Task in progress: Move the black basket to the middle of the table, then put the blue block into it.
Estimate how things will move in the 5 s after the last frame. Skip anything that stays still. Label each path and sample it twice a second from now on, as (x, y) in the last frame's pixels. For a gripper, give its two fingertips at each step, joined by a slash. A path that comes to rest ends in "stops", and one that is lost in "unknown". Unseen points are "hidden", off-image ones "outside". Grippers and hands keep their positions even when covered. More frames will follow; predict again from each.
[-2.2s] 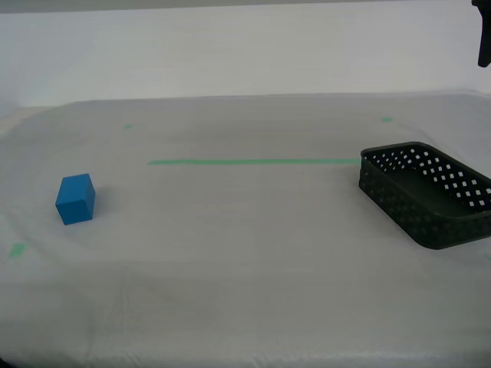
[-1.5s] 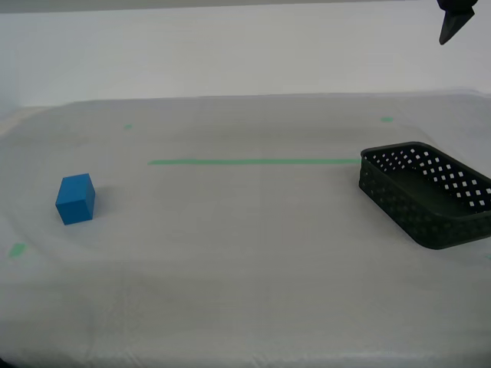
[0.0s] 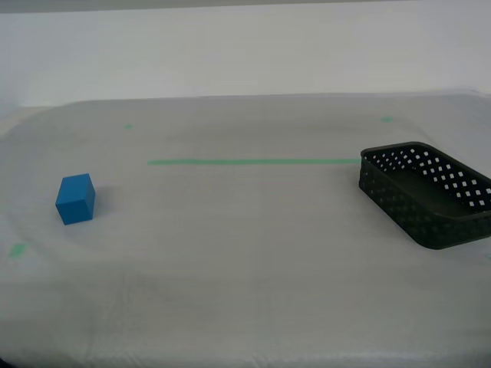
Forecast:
right gripper: outside outside outside outside (463, 4)/(489, 4) (468, 15)/(489, 16) outside outside outside outside outside

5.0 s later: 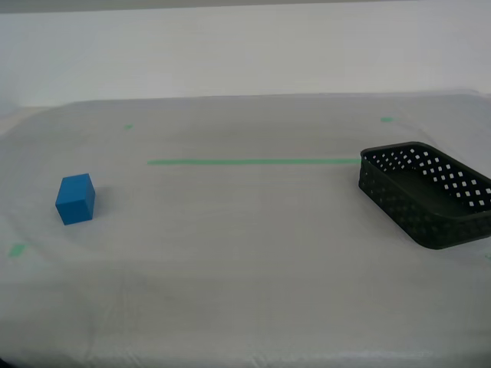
right gripper: outside (467, 72)/(489, 71) (458, 109)/(489, 105) (449, 136)/(489, 129) (443, 157)/(489, 148) (438, 169)/(484, 160) (433, 179)/(476, 169) (431, 186)/(470, 176) (437, 184)/(464, 177) (448, 181)/(452, 179) (446, 178)/(450, 177)

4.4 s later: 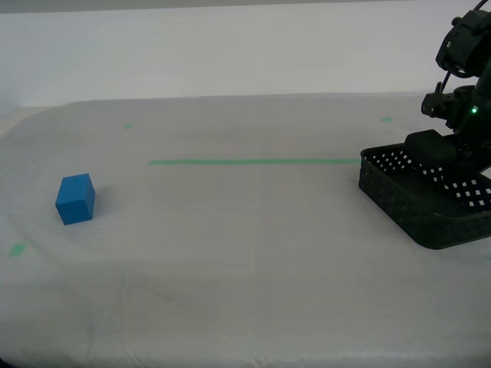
black perforated basket: (428, 195) (424, 192) (419, 190) (415, 166) (411, 128) (407, 90) (376, 73) (325, 72) (280, 85) (263, 108) (258, 132)
right gripper: (448, 181)/(453, 179) (446, 179)/(451, 177) (444, 176)/(449, 176) (442, 154)/(447, 153) (441, 119)/(446, 119) (439, 85)/(444, 84) (409, 69)/(414, 69) (358, 68)/(362, 68) (312, 82)/(316, 82) (295, 105)/(299, 105) (290, 129)/(293, 129)

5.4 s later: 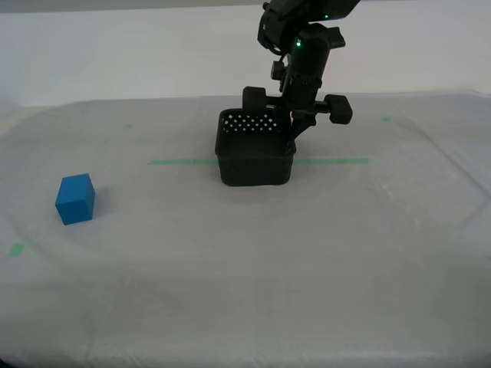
right gripper: (286, 144)/(289, 144) (290, 144)/(293, 144) (286, 143)/(299, 143) (280, 142)/(306, 141) (273, 141)/(313, 140) (274, 124)/(317, 123) (277, 102)/(323, 100) (300, 74)/(349, 71) (357, 60)/(412, 55) (424, 74)/(484, 66) (423, 85)/(480, 85)

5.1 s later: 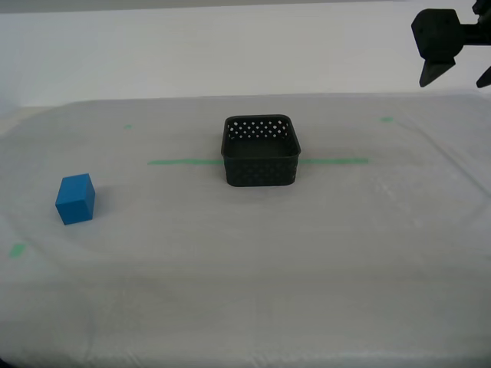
right gripper: (422, 87)/(479, 87) (424, 75)/(482, 74) stops

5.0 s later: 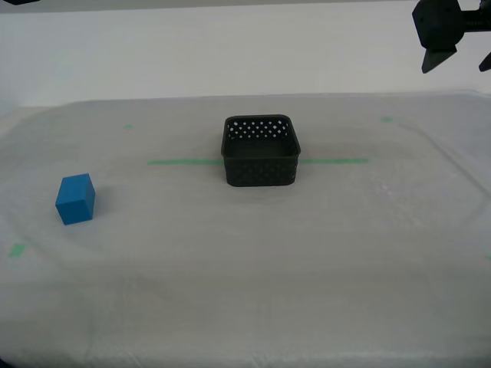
left gripper: outside (1, 86)/(0, 100) (0, 94)/(0, 108) (0, 94)/(0, 109) (1, 94)/(0, 108) (5, 83)/(0, 98) (17, 81)/(0, 95) (23, 76)/(0, 91) (41, 96)/(0, 111) (62, 114)/(0, 130) (73, 146)/(5, 165)

